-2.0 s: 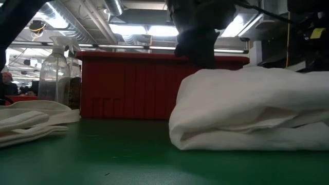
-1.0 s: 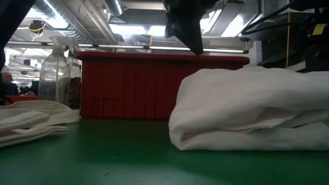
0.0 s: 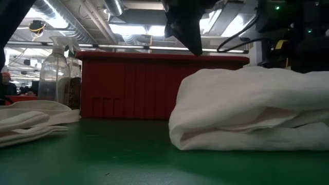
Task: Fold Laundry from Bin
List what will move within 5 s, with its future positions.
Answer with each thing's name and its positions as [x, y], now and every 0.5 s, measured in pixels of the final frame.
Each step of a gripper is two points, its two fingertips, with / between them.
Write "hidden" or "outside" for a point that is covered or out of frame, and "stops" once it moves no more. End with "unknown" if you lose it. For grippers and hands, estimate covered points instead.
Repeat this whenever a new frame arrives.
white garment: [260, 110] [259, 108] [261, 108] [263, 109] [263, 110] [263, 110] [257, 110] [242, 110] [234, 110] stops
robot's left gripper: [199, 55]/[200, 55] [187, 59]/[187, 59] [197, 47]/[197, 47] [205, 101]/[206, 101] [180, 121]/[180, 121] [204, 66]/[204, 66] [207, 121]/[207, 121] [159, 120]/[159, 121] [174, 81]/[174, 81] outside outside
robot's right gripper: [319, 95]/[316, 97] outside outside outside outside outside outside outside outside stops

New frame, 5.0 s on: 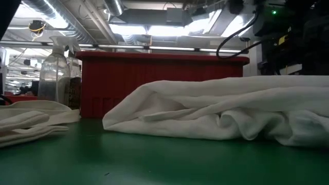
white garment: [234, 110] [234, 110] [234, 110] [236, 109] [249, 102] [258, 91] [259, 85] [255, 84] [250, 94] [248, 99] [247, 99]

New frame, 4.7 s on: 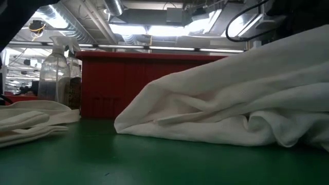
white garment: [248, 98] [247, 99] [247, 100] [243, 108] [238, 110] [234, 109] [233, 109] [233, 109] [234, 110] [239, 111] [241, 112]
robot's left gripper: outside [265, 51]/[273, 41] [205, 83]/[209, 79] [180, 136]/[180, 140] [196, 94]/[198, 92] [182, 49]/[184, 46] [158, 38]/[158, 36] [166, 51]/[168, 49] [168, 87]/[171, 86] [146, 117]/[147, 117] [159, 84]/[159, 84]
robot's right gripper: outside outside [327, 22]/[320, 40] outside outside [288, 118]/[280, 117] [276, 62]/[270, 66] [313, 32]/[299, 42] outside outside outside

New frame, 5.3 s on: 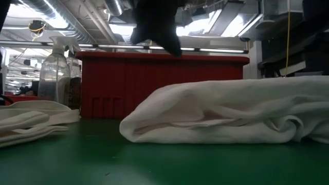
robot's left gripper: [181, 54]/[181, 54] [183, 107]/[183, 107] [152, 138]/[152, 138] [170, 93]/[170, 93] [198, 78]/[198, 78] [169, 117]/[169, 117] [179, 99]/[179, 99] [190, 79]/[190, 79] [180, 105]/[180, 105] [164, 114]/[164, 114] [173, 78]/[173, 78]
robot's right gripper: outside outside outside outside outside/[319, 74] outside outside [318, 80]/[310, 76] outside outside outside/[326, 89]

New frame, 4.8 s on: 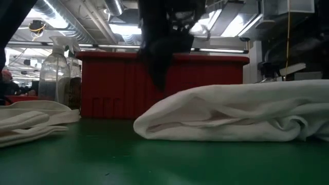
robot's left gripper: [162, 91]/[162, 91] [178, 73]/[178, 73] [187, 71]/[187, 71] [190, 70]/[190, 70] [194, 29]/[194, 29] [178, 10]/[183, 12] [149, 41]/[155, 42] [123, 59]/[129, 61] [113, 73]/[118, 75] [125, 67]/[125, 67] [155, 32]/[155, 32]
robot's right gripper: outside [323, 88]/[314, 85] [298, 84]/[293, 80] outside/[328, 104] [311, 86]/[304, 84] [300, 80]/[291, 79] [300, 80]/[290, 79] [297, 80]/[288, 78] [297, 80]/[288, 78] [294, 79]/[285, 77] [275, 65]/[269, 63]

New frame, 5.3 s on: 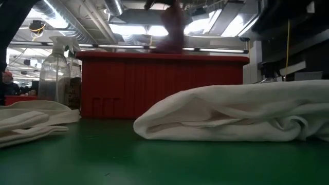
dusty red garment: [169, 54] [193, 35] [220, 23] [262, 27] [264, 22] [254, 12] [281, 66] [290, 84] [290, 84] [289, 81] [289, 91]
robot's left gripper: [180, 6]/[180, 6] outside outside outside outside outside outside [248, 24]/[248, 24] [238, 35]/[249, 26] [236, 24]/[249, 12] [244, 42]/[258, 28]
robot's right gripper: [258, 27]/[254, 26] outside outside outside outside outside outside outside outside outside outside

